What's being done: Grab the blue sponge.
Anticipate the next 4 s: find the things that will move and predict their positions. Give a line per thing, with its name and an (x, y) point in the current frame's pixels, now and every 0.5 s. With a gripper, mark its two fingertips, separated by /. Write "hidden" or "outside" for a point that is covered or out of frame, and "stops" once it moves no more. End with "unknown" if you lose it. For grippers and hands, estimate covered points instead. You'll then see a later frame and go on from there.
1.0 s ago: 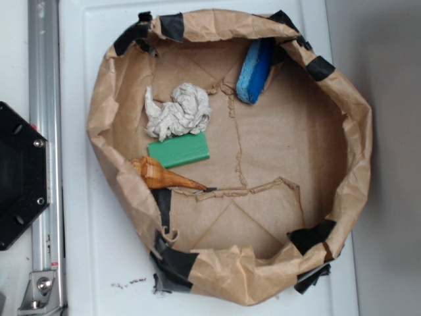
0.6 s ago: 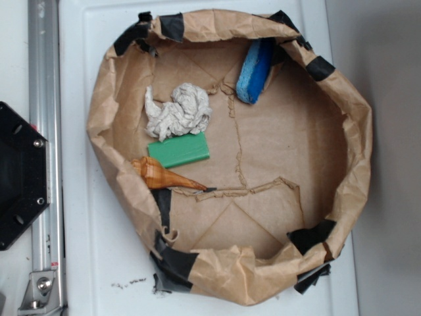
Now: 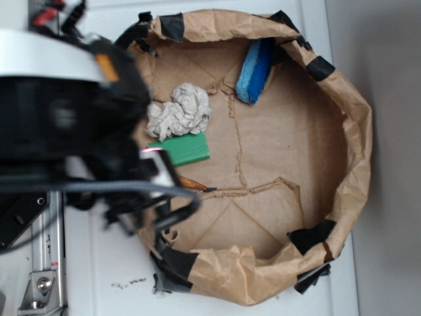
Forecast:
blue sponge: (256, 70) (256, 70) (256, 70) (256, 70) (256, 70) hidden hidden (259, 66) (294, 109)
black robot gripper: (118, 86)/(154, 158) (207, 83)/(242, 154) (220, 84)/(254, 151) (226, 51)/(266, 105) (233, 54)/(272, 97) (236, 56)/(278, 90) (241, 58)/(274, 81) (244, 61)/(268, 80) (270, 107)/(289, 132)

